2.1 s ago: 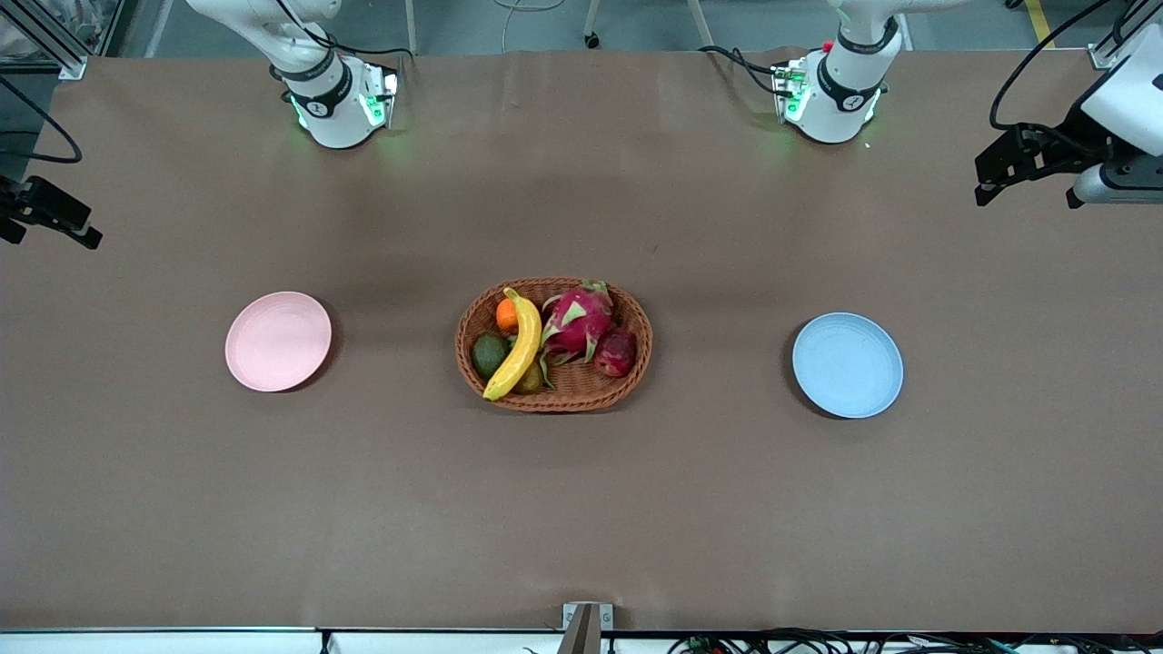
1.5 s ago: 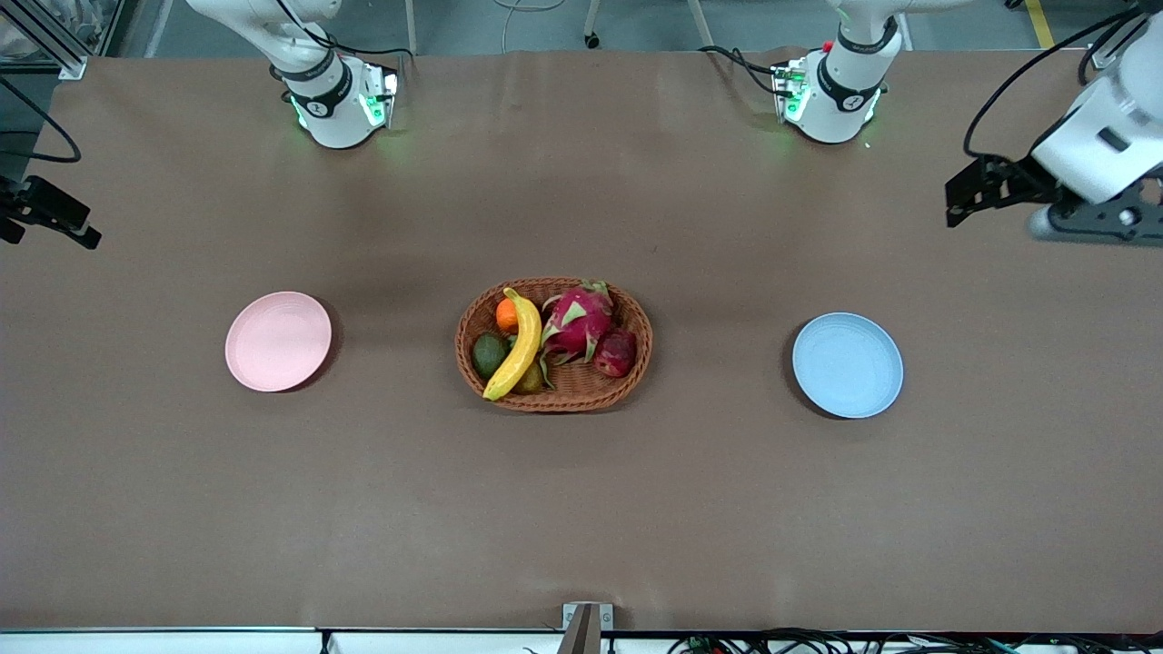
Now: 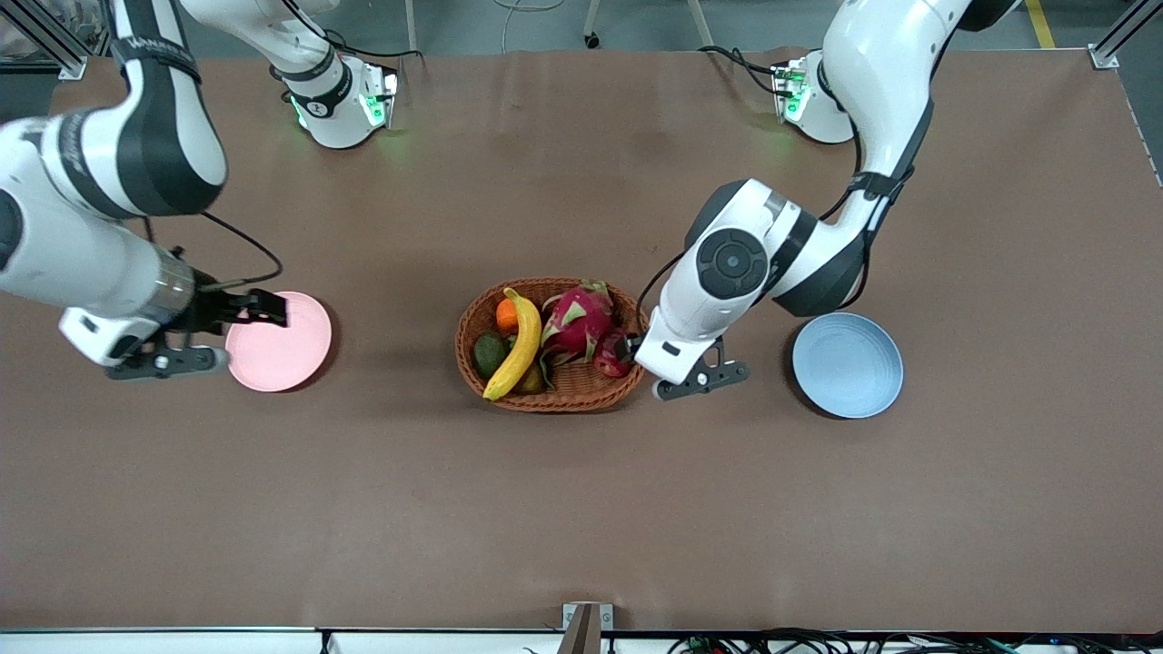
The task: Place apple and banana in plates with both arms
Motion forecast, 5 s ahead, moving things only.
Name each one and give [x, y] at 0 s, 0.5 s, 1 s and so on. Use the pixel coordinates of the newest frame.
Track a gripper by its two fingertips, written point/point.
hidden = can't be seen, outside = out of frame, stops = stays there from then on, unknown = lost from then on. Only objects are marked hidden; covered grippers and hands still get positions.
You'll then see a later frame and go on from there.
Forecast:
red apple: [616, 352] [616, 352] [616, 352] [616, 352] [617, 353] [651, 360] [685, 367] [720, 374] [802, 381] [831, 373] [835, 366]
robot's left gripper: [633, 357]/[685, 344] [603, 373]/[644, 345] [599, 376]/[634, 342] [598, 372]/[629, 336] [603, 372]/[630, 333] [603, 366]/[626, 331] [609, 375]/[631, 338] [708, 391]/[736, 353] [796, 394]/[825, 361] [821, 385]/[851, 356] [828, 377]/[858, 349]
robot's right gripper: [223, 328]/[283, 321] [343, 338]/[395, 328] [444, 327]/[493, 322] [485, 330]/[526, 326] [505, 317]/[544, 311] [508, 318]/[545, 308] [505, 321]/[538, 310] stops

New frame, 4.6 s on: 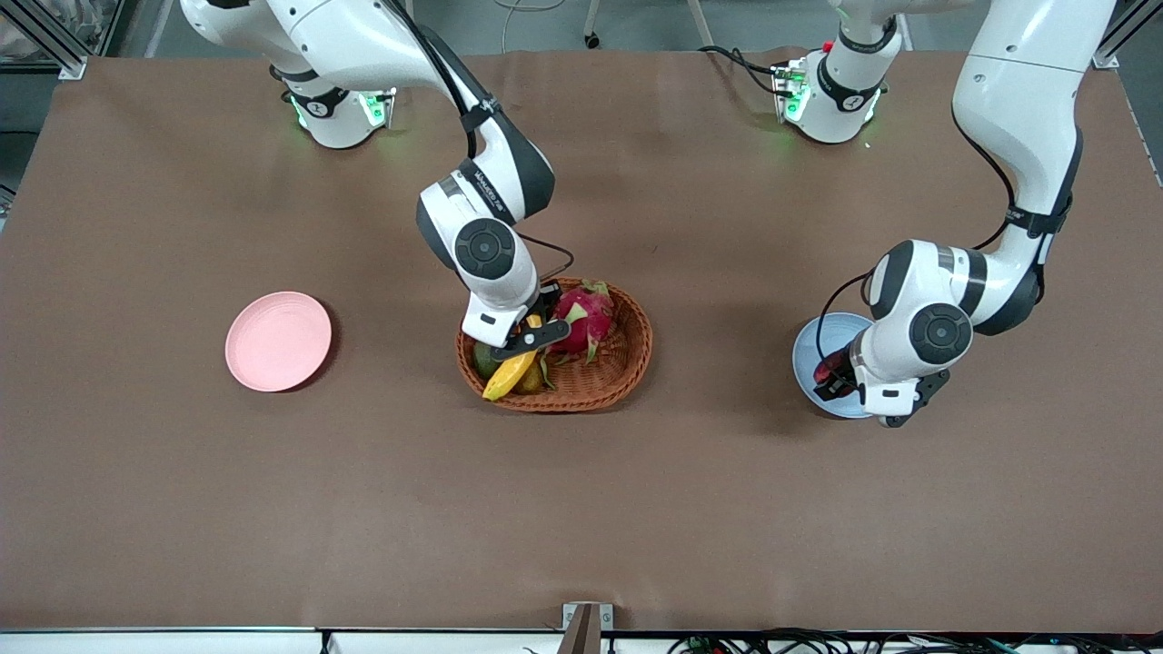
yellow banana: [521, 345] [521, 347] [521, 348] [461, 362] [352, 382] [271, 376] [241, 358] [253, 345] stops
robot's left gripper: [825, 384]/[854, 355] [828, 377]/[859, 348] [853, 387]/[899, 361] [899, 394]/[960, 375] [960, 320]/[1038, 307] [967, 266]/[1049, 258] [958, 228]/[1038, 224] [960, 197]/[1040, 197] [972, 200]/[1053, 204] [970, 201]/[1050, 205] [965, 214]/[1044, 219]
robot's right gripper: [514, 319]/[539, 309] [513, 320]/[535, 311] [515, 320]/[534, 312] [502, 320]/[522, 312] [351, 344]/[375, 339] [243, 339]/[268, 332] [236, 321]/[258, 314] [240, 309]/[261, 301] [253, 313]/[274, 304] [204, 319]/[260, 302] [72, 307]/[153, 299]

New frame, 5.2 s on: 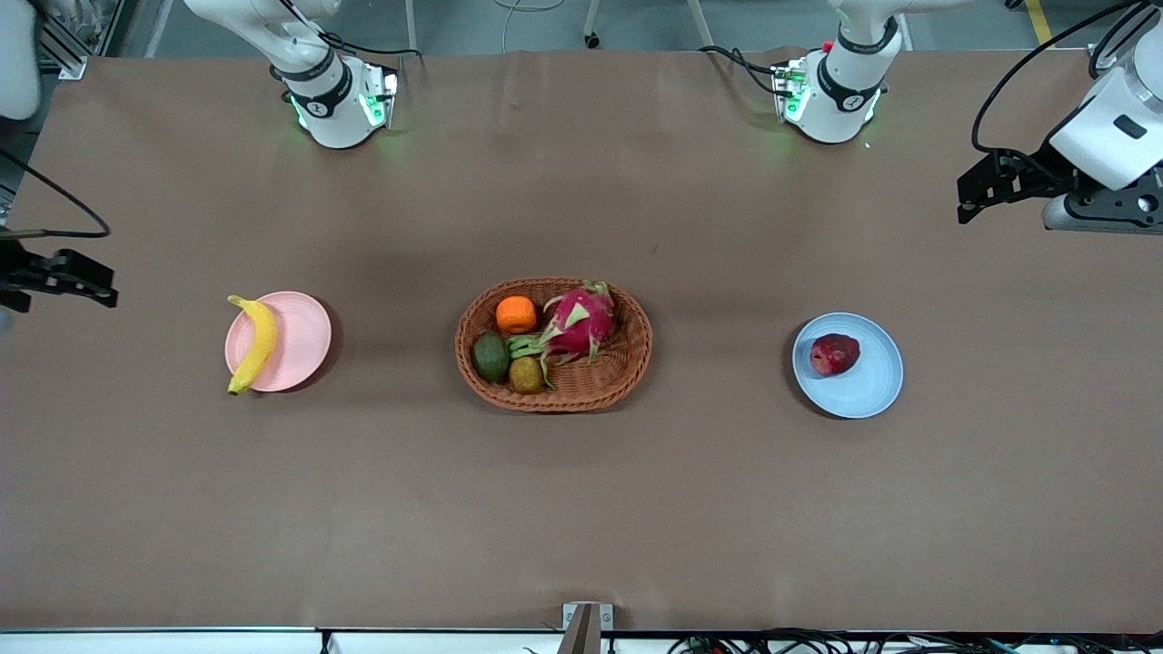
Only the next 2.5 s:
robot's right gripper: [33, 305]/[114, 301] [10, 290]/[86, 298] outside/[62, 297] [0, 270]/[76, 277] [14, 249]/[87, 255] [18, 239]/[91, 245]

